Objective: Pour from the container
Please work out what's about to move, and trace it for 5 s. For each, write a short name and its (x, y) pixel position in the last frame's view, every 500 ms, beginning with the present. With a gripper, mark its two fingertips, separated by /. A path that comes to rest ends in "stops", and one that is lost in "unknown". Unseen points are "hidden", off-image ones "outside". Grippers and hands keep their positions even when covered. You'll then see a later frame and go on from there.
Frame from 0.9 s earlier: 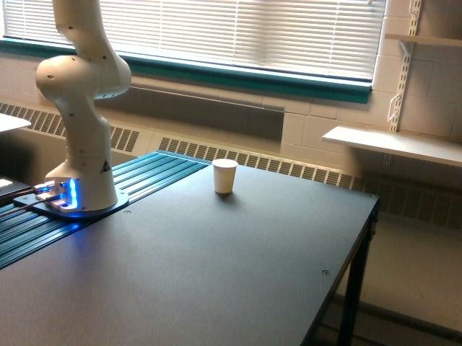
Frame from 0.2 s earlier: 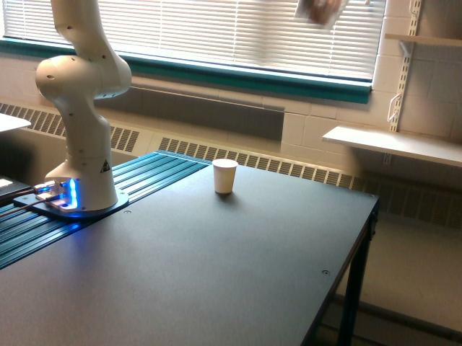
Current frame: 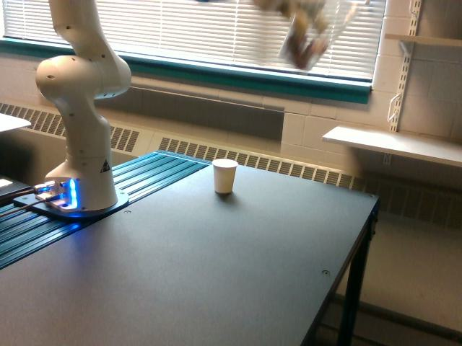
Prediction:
clear plastic cup: (317, 34) (289, 79) (270, 84) (243, 96) (226, 106) (216, 115) (211, 122) (210, 128) (209, 132) (207, 135) (206, 138)
small reddish pieces: (304, 50) (278, 98) (257, 97) (233, 105) (217, 112) (206, 120) (202, 126) (202, 132) (205, 138) (210, 143) (216, 149)
gripper: (309, 39)/(311, 38) (287, 85)/(288, 84) (269, 88)/(269, 87) (242, 99)/(242, 97) (226, 109)/(225, 107) (214, 118)/(213, 116) (215, 124)/(214, 122) (214, 129)/(214, 127) (211, 136)/(211, 134) (210, 139)/(210, 137) (207, 138)/(207, 136)

